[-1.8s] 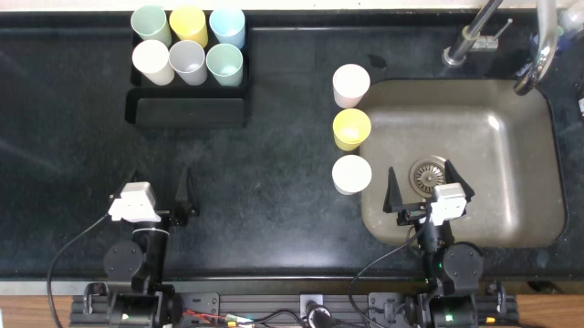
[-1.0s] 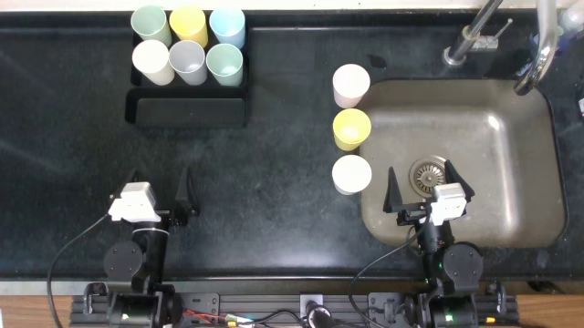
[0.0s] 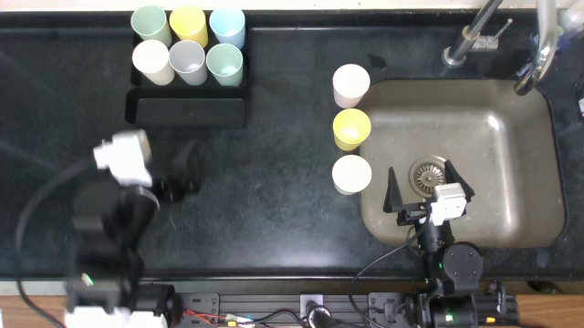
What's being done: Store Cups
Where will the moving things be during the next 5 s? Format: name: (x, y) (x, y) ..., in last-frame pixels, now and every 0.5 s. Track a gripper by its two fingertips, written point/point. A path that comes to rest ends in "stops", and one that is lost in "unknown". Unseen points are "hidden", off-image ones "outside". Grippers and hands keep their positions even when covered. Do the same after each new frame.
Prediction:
pink cup: (351, 86) (351, 86) (351, 86) (351, 86) (351, 86) (351, 86) (349, 87) (329, 88) (300, 90) (202, 95) (143, 97)
robot's left gripper: (147, 140)/(193, 140) (248, 55)/(295, 61) (288, 77)/(333, 82) (305, 74)/(349, 79) (303, 83)/(346, 88) (309, 79)/(351, 84) (331, 83)/(331, 83) (328, 83)/(328, 83) (289, 78)/(289, 78) (157, 87)/(157, 87) (113, 117)/(114, 117)

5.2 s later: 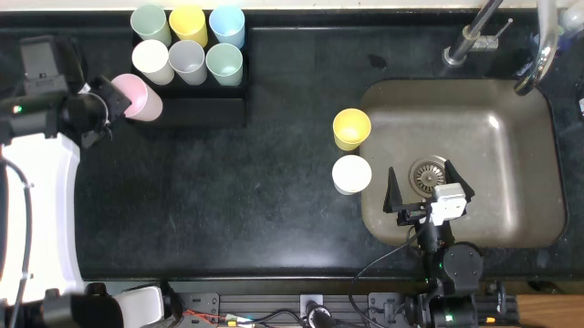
robot's left gripper: (115, 109)/(115, 109) (124, 105)/(124, 105) (116, 103)/(117, 103) (119, 105)/(119, 105) (121, 109)/(121, 109) (112, 122)/(133, 98) (109, 117)/(136, 88) (201, 77)/(242, 62) (314, 100)/(354, 110) (311, 115)/(350, 126) (319, 120)/(349, 128)

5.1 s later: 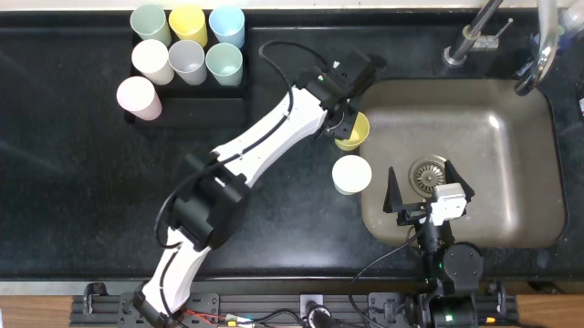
yellow cup: (349, 130) (285, 124) (220, 117) (169, 111) (173, 103) (178, 96) (182, 96) (182, 97) (183, 102) (184, 104) (184, 109)
robot's left gripper: (327, 125)/(340, 129) (313, 117)/(314, 117) (169, 120)/(170, 120) (163, 124)/(163, 123) (170, 114)/(171, 114) (174, 114)/(175, 114) (178, 115)/(179, 114) (182, 117)/(183, 116) (185, 124)/(185, 123) (185, 124)/(186, 117) (184, 132)/(187, 107)

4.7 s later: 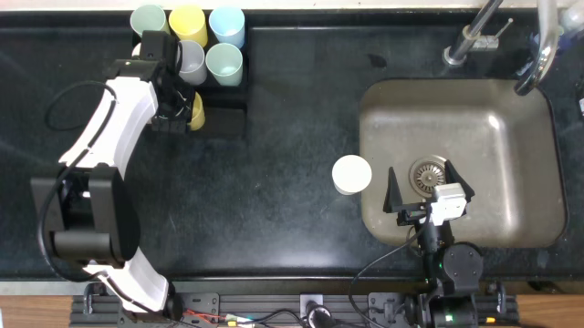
robot's left gripper: (184, 130)/(187, 109) (184, 129)/(187, 104) (183, 127)/(186, 101) (184, 127)/(187, 101) (186, 127)/(189, 101) (185, 129)/(188, 102) (182, 129)/(185, 101) (177, 121)/(180, 90) (147, 99)/(170, 81) (128, 180)/(170, 164) (125, 183)/(170, 171)

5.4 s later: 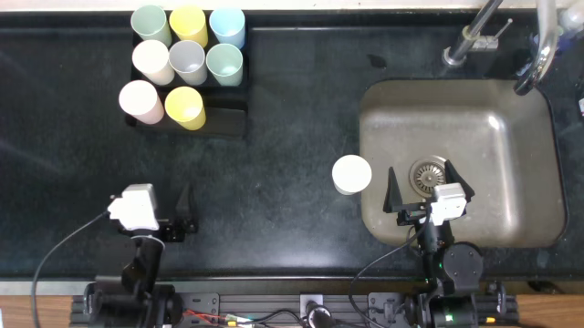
robot's left gripper: (139, 186)/(187, 185) (144, 160)/(193, 167) (151, 167)/(198, 173) stops
robot's right gripper: (393, 168)/(444, 161) (393, 168)/(444, 161) (393, 168)/(444, 161) (393, 168)/(444, 161) (393, 168)/(444, 161) (393, 168)/(444, 161) (394, 167)/(444, 162) (399, 166)/(439, 163) (395, 172)/(442, 170) (371, 175)/(418, 174) (370, 172)/(418, 179)

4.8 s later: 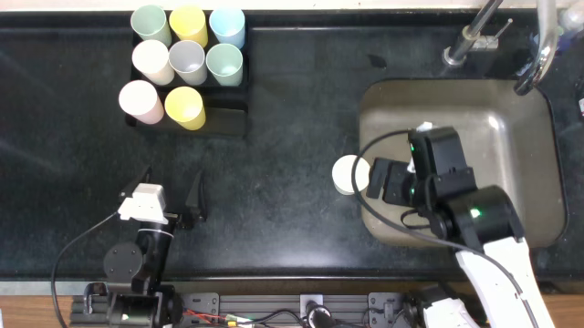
white cup: (351, 175) (351, 175) (351, 175) (351, 175) (354, 174) (356, 172) (349, 168) (331, 154) (289, 108) (243, 102) (229, 109)
robot's right gripper: (374, 173)/(422, 179) (365, 175)/(413, 181) (363, 181)/(410, 186) (361, 176)/(407, 179) (361, 172)/(406, 172) (383, 172)/(383, 172) (367, 164)/(367, 164) (357, 150)/(357, 150) (308, 101)/(308, 101) (264, 88)/(264, 87) (247, 99)/(247, 99)

